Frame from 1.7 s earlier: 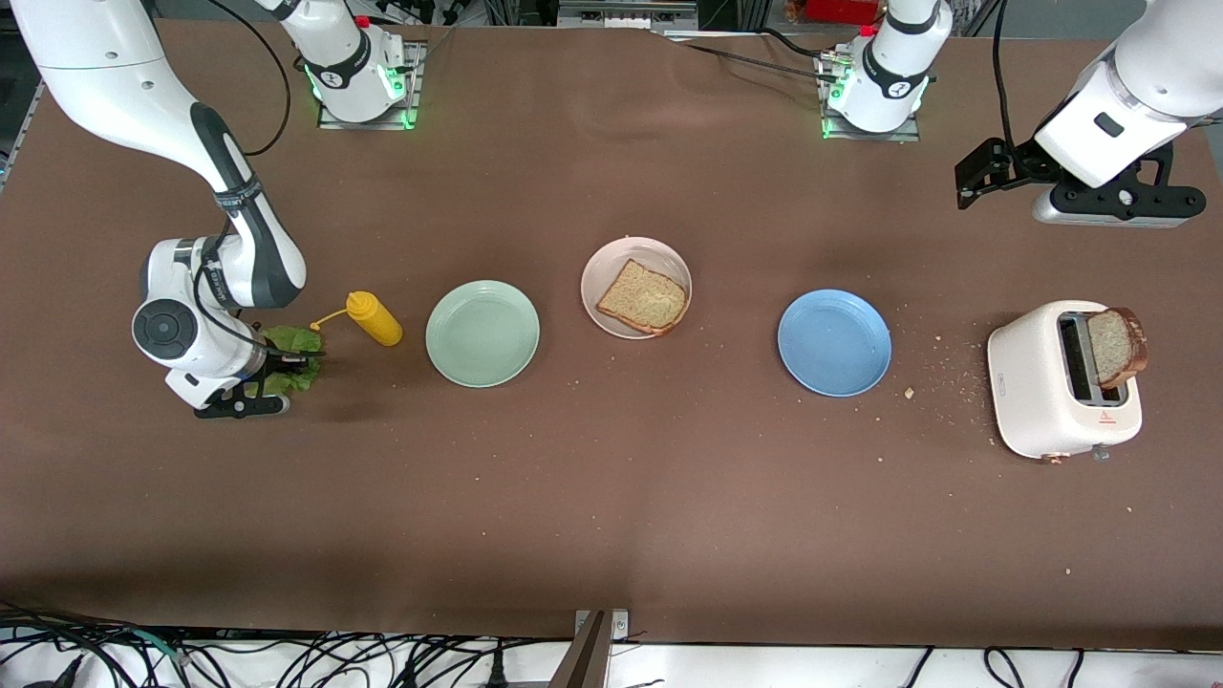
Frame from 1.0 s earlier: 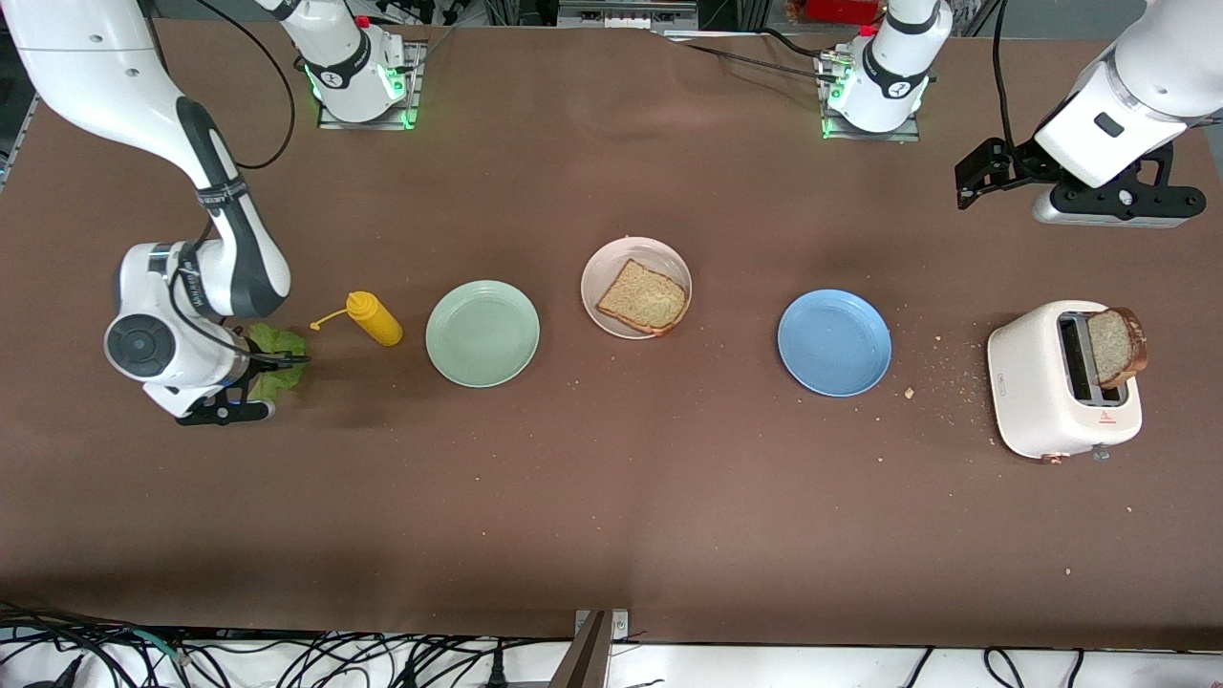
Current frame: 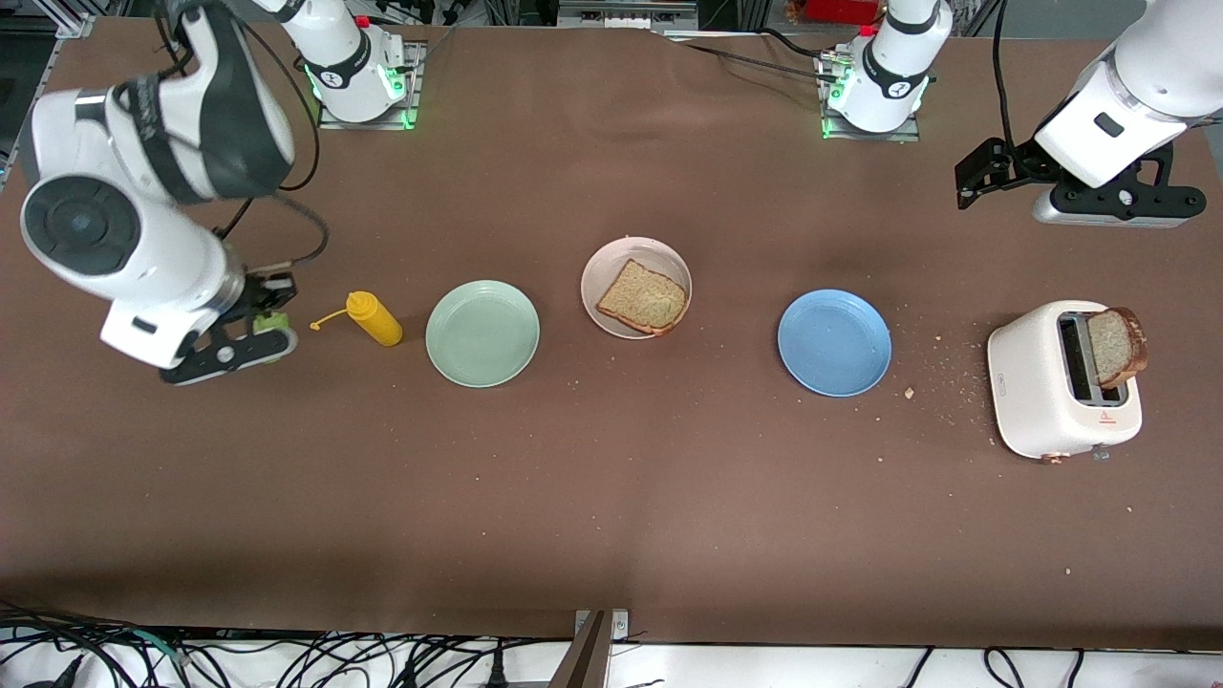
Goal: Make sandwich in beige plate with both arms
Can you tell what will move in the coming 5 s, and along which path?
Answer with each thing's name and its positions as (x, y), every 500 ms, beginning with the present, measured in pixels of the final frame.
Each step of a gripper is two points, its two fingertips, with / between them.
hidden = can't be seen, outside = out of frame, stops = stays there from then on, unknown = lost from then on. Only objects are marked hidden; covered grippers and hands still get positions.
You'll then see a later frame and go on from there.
green lettuce leaf: (258, 315) (381, 289) (500, 270) (590, 272) (610, 278) (631, 285) (643, 284) (647, 286) (640, 294) stops
robot's left gripper: (963, 201)/(1040, 205) (963, 201)/(1040, 205) (963, 201)/(1041, 205) (964, 201)/(1041, 205) (964, 201)/(1041, 205) (964, 201)/(1041, 205) (964, 201)/(1041, 205) (964, 201)/(1041, 205) (964, 201)/(1041, 205) (965, 201)/(1042, 205) (1003, 218)/(1078, 215)
robot's right gripper: (258, 314)/(262, 313) (368, 273)/(372, 271) (488, 253)/(491, 251) (590, 254)/(592, 253) (634, 273)/(636, 272) (632, 286)/(634, 286) (642, 285)/(644, 285) (646, 283)/(647, 283) (636, 289)/(653, 283) (611, 308)/(636, 289) (603, 313)/(629, 291)

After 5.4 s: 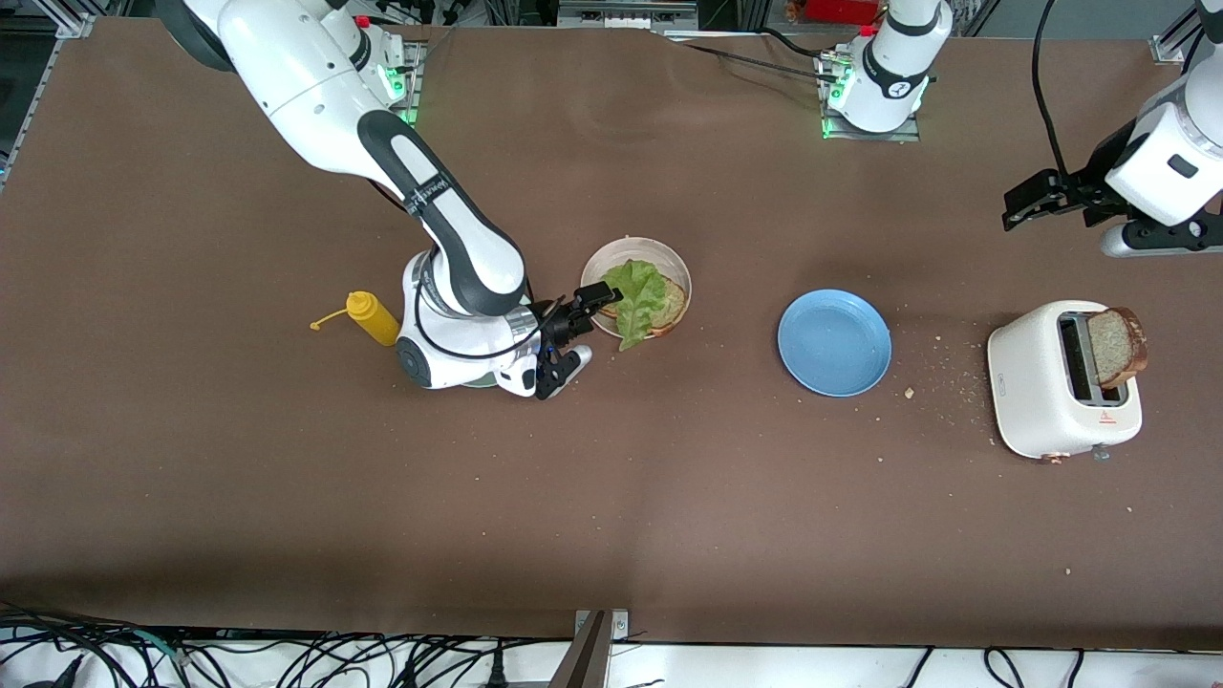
toasted bread slice: (1116, 346) (1116, 346) (1116, 346) (1116, 346) (1117, 346) (1115, 329) (1110, 306) (957, 290) (846, 285) (744, 282) (643, 279)
robot's left gripper: (1009, 223)/(1083, 219) (1072, 271)/(1146, 258) (1140, 320)/(1211, 313) (1120, 348)/(1177, 348) (1107, 339)/(1136, 344) (1135, 334)/(1141, 336) (1132, 290)/(1137, 292) (978, 267)/(983, 271) (825, 245)/(828, 249) (715, 261)/(717, 263) (644, 277)/(646, 279)
robot's right gripper: (590, 324)/(618, 294) (551, 321)/(588, 288) (460, 310)/(508, 280) (337, 314)/(393, 291) (242, 313)/(306, 298) (190, 311)/(262, 298) (141, 299)/(218, 292) (141, 297)/(218, 292) (146, 297)/(223, 292) (146, 290)/(221, 289) (134, 285)/(209, 287)

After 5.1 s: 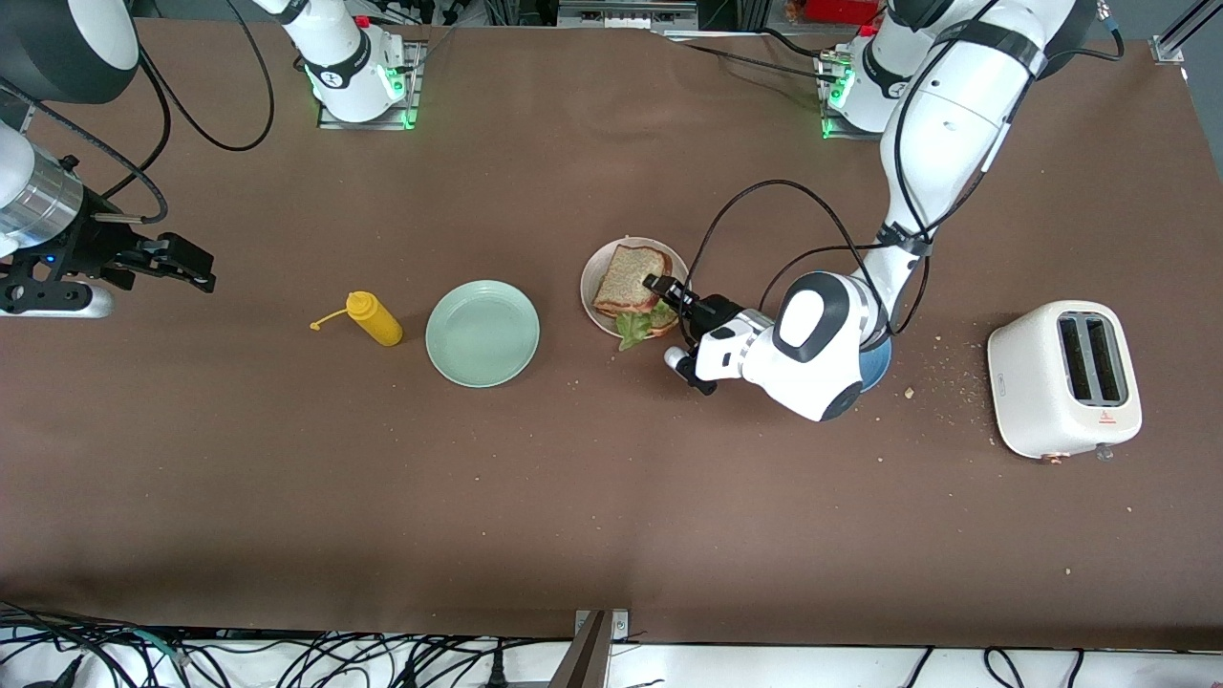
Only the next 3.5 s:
robot's left gripper: (646, 278)/(648, 280) (661, 279)/(674, 297) (696, 275)/(722, 314) (802, 277)/(846, 319) (935, 262)/(998, 300) (982, 252)/(1055, 285) (991, 201)/(1072, 212) (985, 205)/(1064, 216)

